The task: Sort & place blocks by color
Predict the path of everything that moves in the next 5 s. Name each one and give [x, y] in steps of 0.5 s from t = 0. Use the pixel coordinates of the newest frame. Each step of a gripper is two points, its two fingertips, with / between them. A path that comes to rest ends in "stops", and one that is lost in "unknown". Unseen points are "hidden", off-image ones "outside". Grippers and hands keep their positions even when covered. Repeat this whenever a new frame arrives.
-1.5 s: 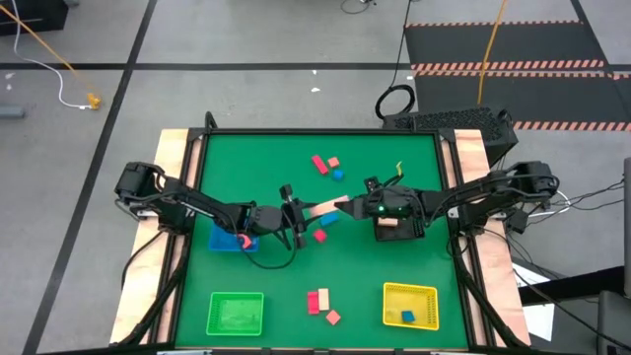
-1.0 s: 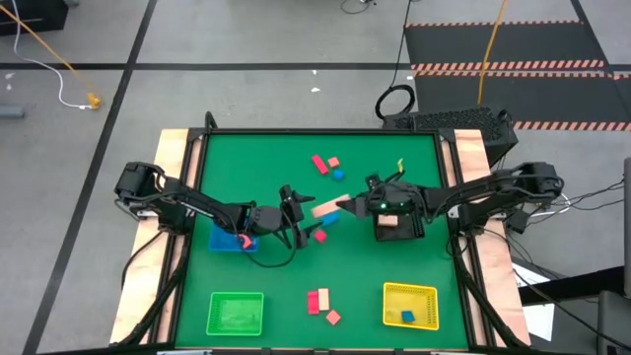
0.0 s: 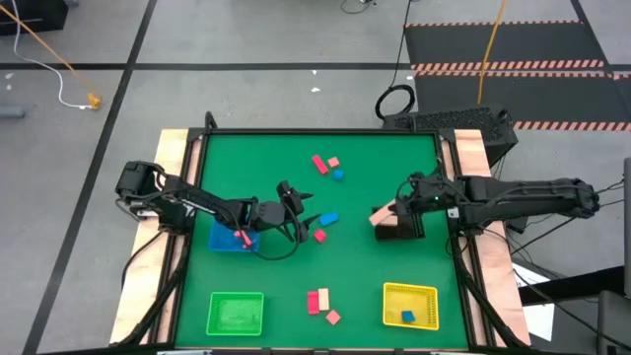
long wooden plank: [385, 212] [386, 216] [387, 219] [389, 223] [393, 226] stops
blue triangular block: [329, 218] [329, 218] [329, 218] [329, 218] [329, 217] [329, 216] [329, 217] [330, 210] [332, 187] [333, 177] [337, 185]
robot's left gripper: [313, 196]/[320, 214] [312, 195]/[319, 213] [309, 201]/[317, 217] [316, 207]/[323, 223] [319, 209]/[325, 225] [323, 210]/[329, 225] [324, 216]/[327, 223] [329, 207]/[331, 215] [329, 184]/[332, 192] [326, 170]/[329, 177] [334, 186]/[336, 194]
robot's right gripper: [390, 208]/[391, 208] [397, 215]/[399, 215] [394, 213]/[401, 213] [384, 197]/[390, 195] [380, 182]/[384, 178] [379, 183]/[384, 179] [377, 184]/[382, 180] [376, 184]/[382, 180] [367, 188]/[372, 183] [355, 186]/[360, 179] [346, 186]/[351, 180]

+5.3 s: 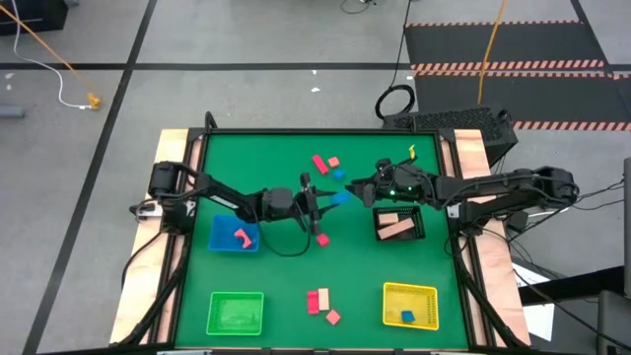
blue triangular block: [340, 198] [345, 201] [346, 205] [351, 205] [369, 226] [379, 261] [399, 291] [407, 298] [396, 305] stops
robot's left gripper: [336, 195]/[338, 203] [341, 197]/[343, 205] [343, 203]/[344, 212] [337, 196]/[342, 211] [322, 190]/[328, 204] [304, 152]/[313, 163] [311, 152]/[320, 163] [311, 155]/[319, 166] [311, 172]/[318, 183] [317, 174]/[324, 185] [320, 221]/[316, 235]
robot's right gripper: [345, 186]/[350, 182] [344, 200]/[348, 195] [345, 204]/[346, 203] [349, 202]/[349, 201] [369, 216]/[370, 216] [377, 262]/[378, 261] [396, 286]/[398, 287] [406, 294]/[409, 295] [403, 294]/[410, 295] [385, 275]/[389, 274] [378, 260]/[380, 252]

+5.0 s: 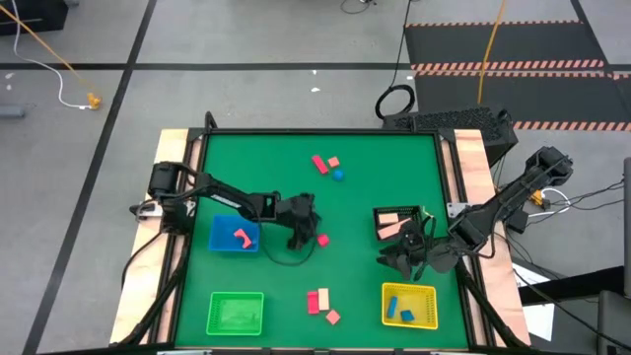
red cube: [322, 240] [329, 250] [329, 250] [329, 250] [329, 250] [329, 250] [329, 250] [330, 249] [328, 257] [305, 273] [268, 294]
robot's left gripper: [320, 221]/[316, 235] [325, 233]/[318, 246] [333, 237]/[332, 252] [323, 237]/[329, 250] [320, 246]/[327, 258] [325, 246]/[333, 260] [322, 241]/[333, 257] [324, 240]/[332, 250] [332, 251]/[335, 258] [299, 270]/[300, 279] [250, 299]/[249, 308]

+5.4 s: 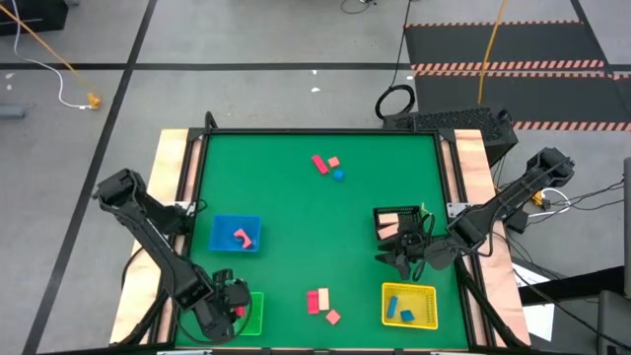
red rectangular block: [313, 303] [313, 303] [313, 303] [313, 303] [313, 303] [313, 303] [313, 303] [312, 300] [304, 296] [281, 298] [255, 305]
robot's left gripper: [239, 306]/[239, 316] [239, 305]/[240, 319] [254, 302]/[254, 317] [276, 287]/[275, 302] [299, 277]/[298, 297] [313, 283]/[313, 298] [314, 286]/[315, 299] [314, 291]/[314, 293] [311, 284]/[311, 286] [282, 285]/[282, 287] [254, 296]/[255, 299]

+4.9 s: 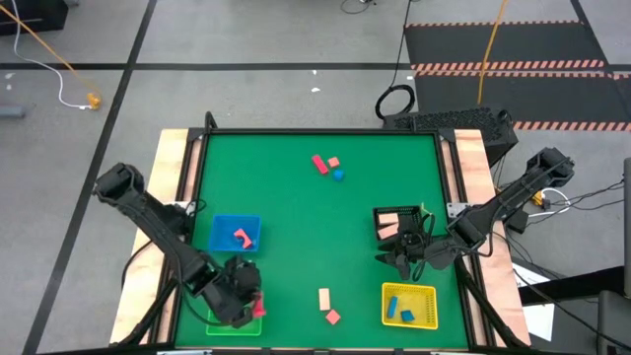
red rectangular block: [256, 305] [248, 307] [243, 310] [248, 314] [248, 314] hidden hidden hidden [248, 314] stops
robot's left gripper: [259, 294]/[259, 297] [242, 297]/[242, 299] [240, 295]/[242, 303] [250, 302]/[251, 312] [266, 296]/[266, 307] [283, 282]/[282, 293] [285, 281]/[284, 292] [296, 274]/[295, 284] [305, 284]/[303, 293] [312, 283]/[309, 292] [299, 278]/[298, 288]
robot's right gripper: [376, 257]/[378, 248] [376, 257]/[378, 248] [376, 257]/[378, 248] [376, 256]/[378, 248] [376, 257]/[378, 248] [373, 247]/[377, 239] [366, 238]/[368, 229] [356, 235]/[358, 228] [340, 258]/[341, 253] [326, 287]/[329, 281] [326, 302]/[334, 297]

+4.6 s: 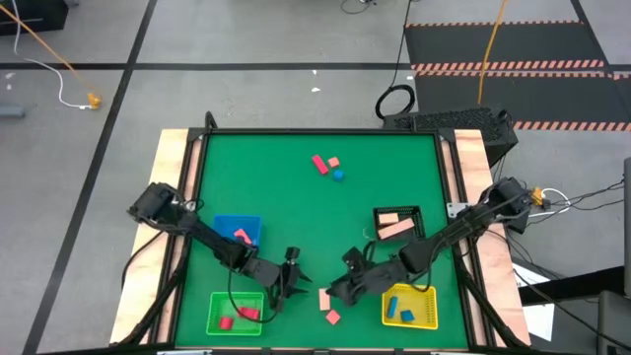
short wooden block: [324, 299] [324, 299] [324, 299] [323, 302] [320, 306] [320, 308] hidden hidden [337, 267] stops
robot's left gripper: [310, 283]/[307, 292] [296, 278]/[295, 287] [280, 284]/[277, 294] [276, 284]/[273, 295] [274, 283]/[271, 294] [271, 287]/[268, 298] [272, 285]/[269, 295] stops
robot's right gripper: [326, 291]/[331, 285] [327, 304]/[336, 299] [323, 295]/[331, 291] [319, 288]/[327, 284] [313, 299]/[319, 292] [316, 305]/[316, 296] [325, 291]/[324, 281] [325, 256]/[325, 247] [326, 249]/[333, 244] [331, 268]/[339, 266] [329, 269]/[341, 266]

